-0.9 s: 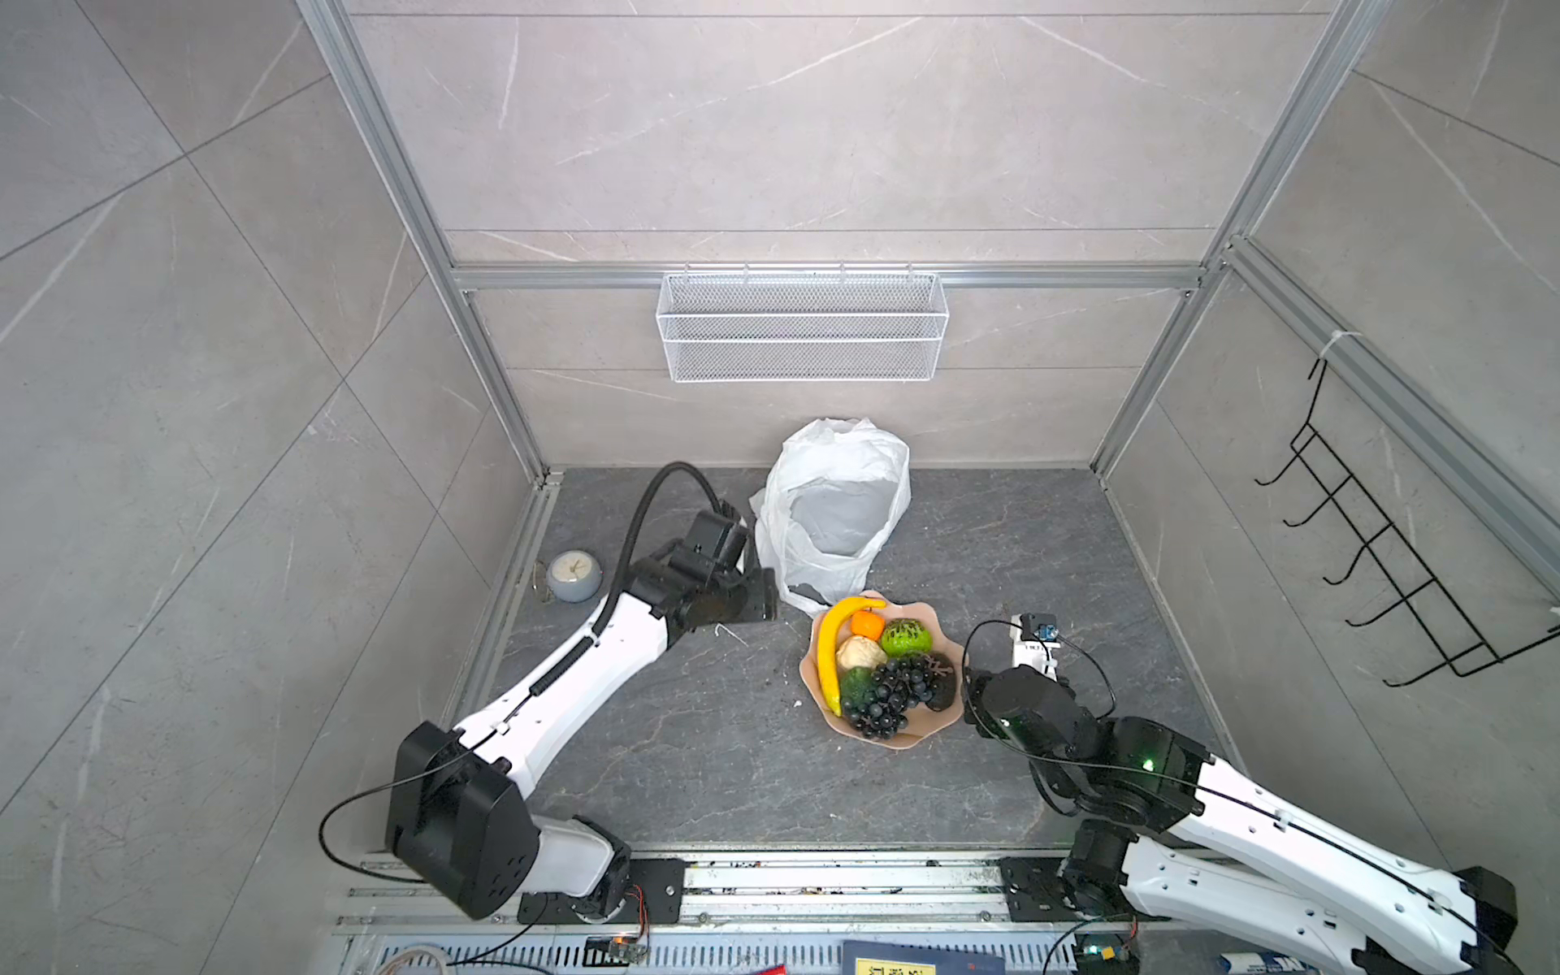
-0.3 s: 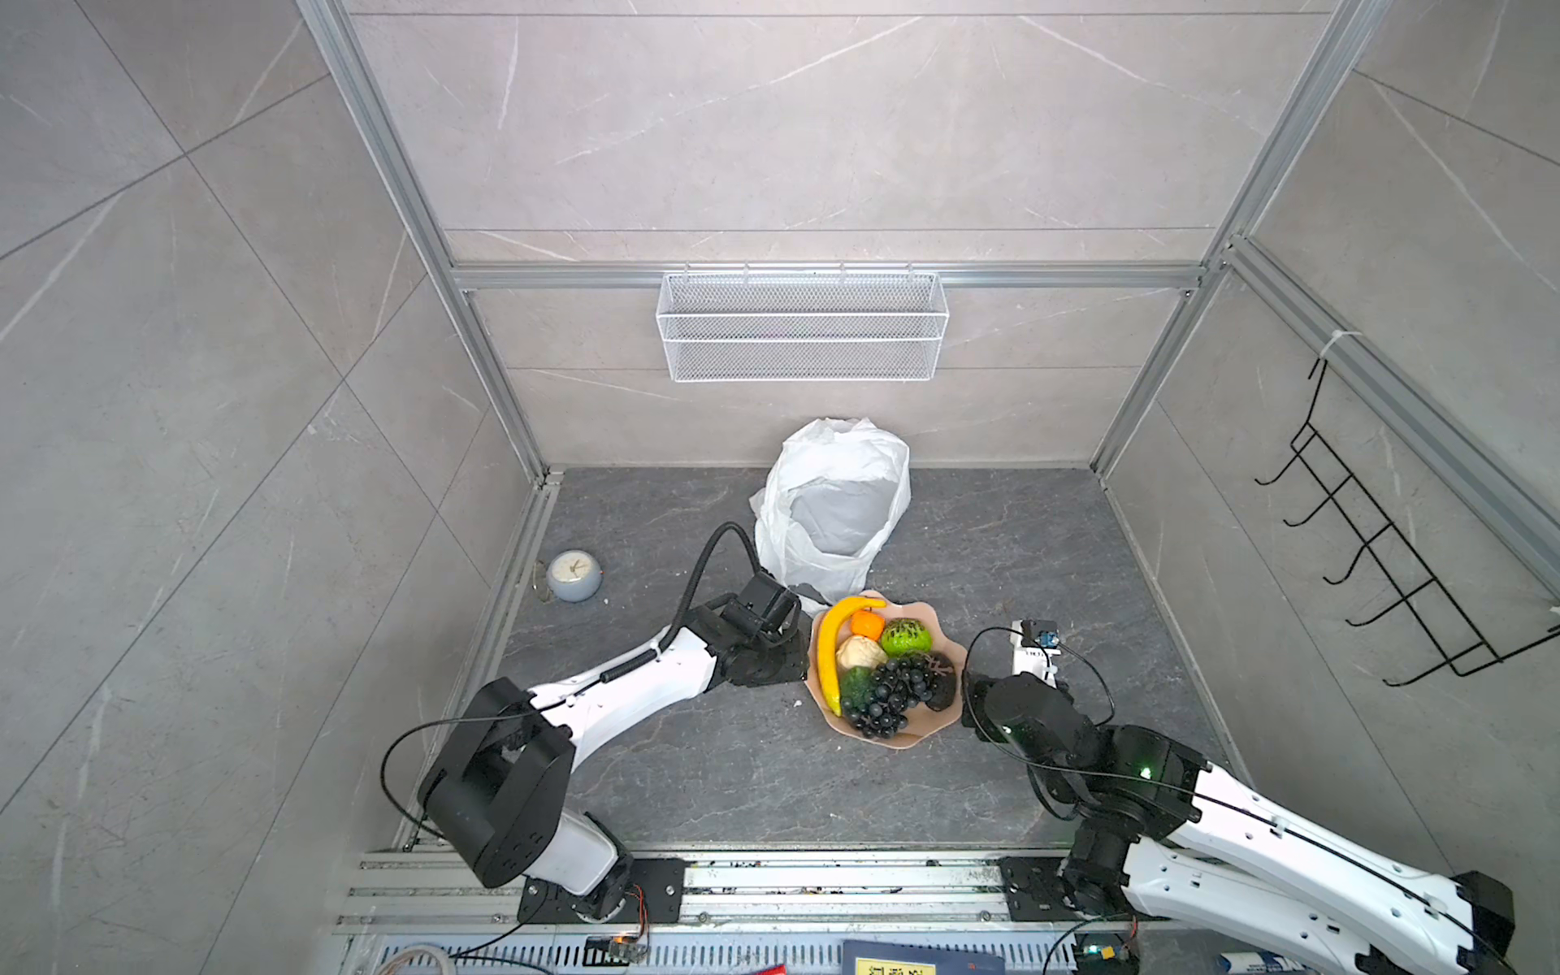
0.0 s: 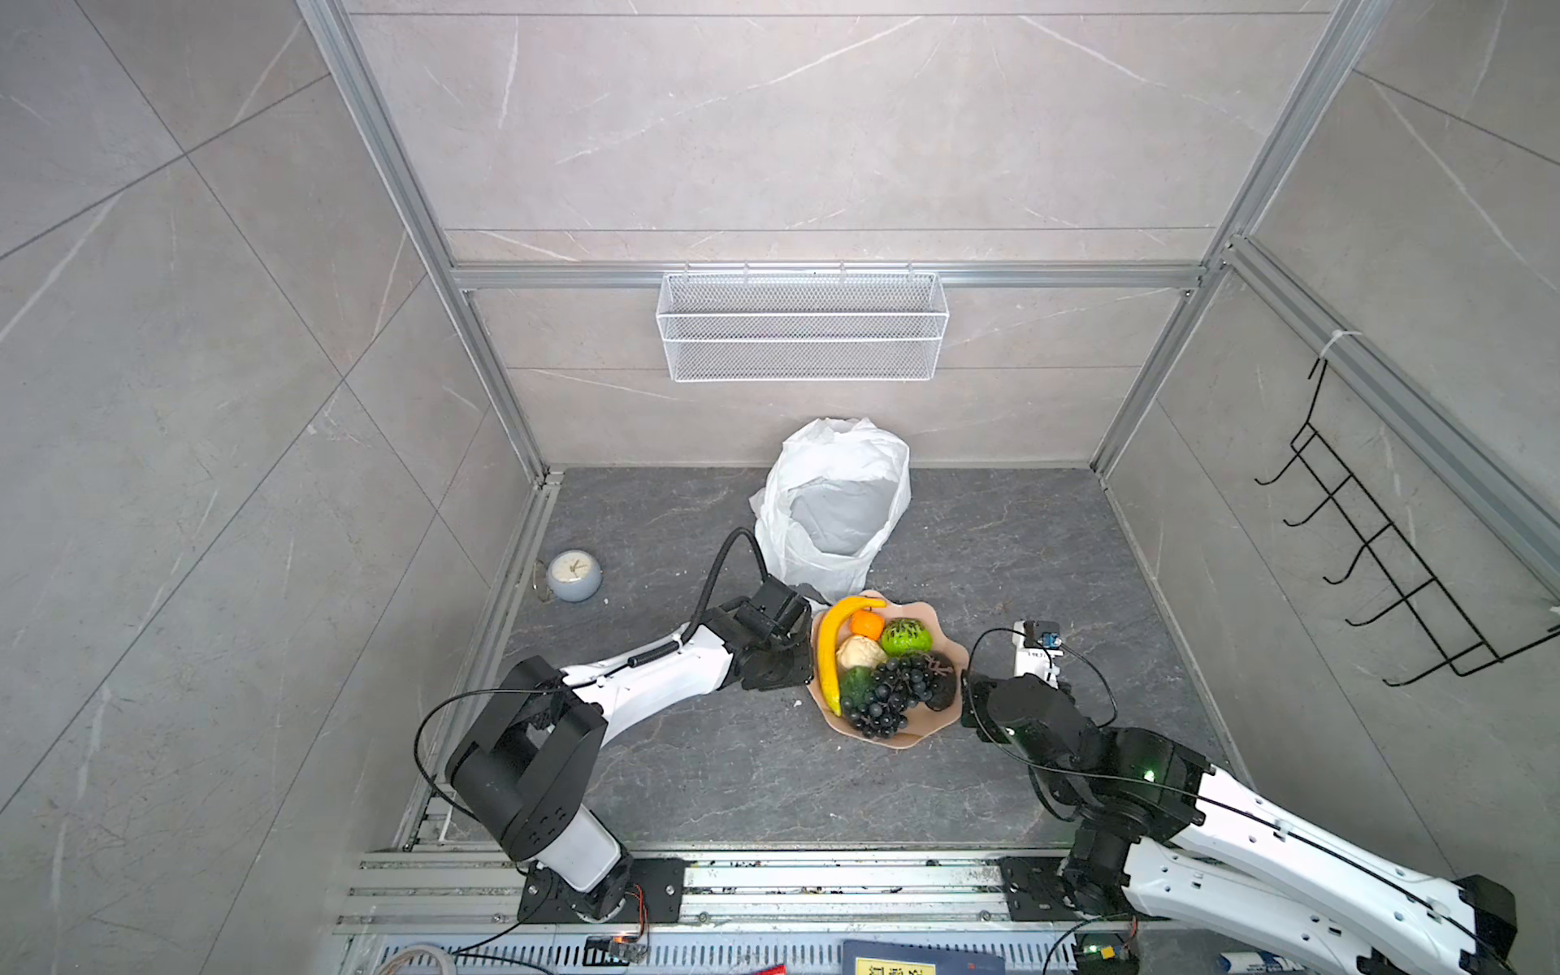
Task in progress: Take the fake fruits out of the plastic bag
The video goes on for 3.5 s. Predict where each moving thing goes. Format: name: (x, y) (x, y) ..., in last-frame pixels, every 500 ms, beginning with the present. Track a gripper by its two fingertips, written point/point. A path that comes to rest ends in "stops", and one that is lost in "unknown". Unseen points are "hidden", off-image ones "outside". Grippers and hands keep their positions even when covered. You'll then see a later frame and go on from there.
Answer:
peach scalloped bowl: (885, 670) (885, 673) (838, 668) stops
yellow banana: (836, 648) (838, 648) (787, 646) stops
orange fruit: (865, 626) (868, 626) (819, 622) (805, 622) stops
bumpy green fruit: (907, 639) (907, 641) (858, 634) (846, 630) stops
beige round fruit: (858, 656) (860, 656) (812, 651) stops
dark green avocado: (856, 687) (856, 687) (809, 685) stops
dark grape bunch: (892, 697) (892, 697) (843, 692) stops
dark brown fruit: (938, 682) (938, 687) (890, 675) (881, 668) stops
left gripper: (819, 641)/(809, 634) (819, 646)/(812, 641) (768, 656)/(760, 648) (731, 645)/(719, 638) (682, 624)/(662, 618) (642, 614)/(622, 613) (621, 617)/(601, 617) (614, 616)/(594, 616)
right gripper: (985, 690)/(1002, 678) (982, 692)/(999, 680) (973, 690)/(990, 678) (969, 675)/(986, 663) (972, 653)/(990, 641) (996, 613)/(1015, 606) (1018, 611)/(1037, 608) (1028, 614)/(1048, 612)

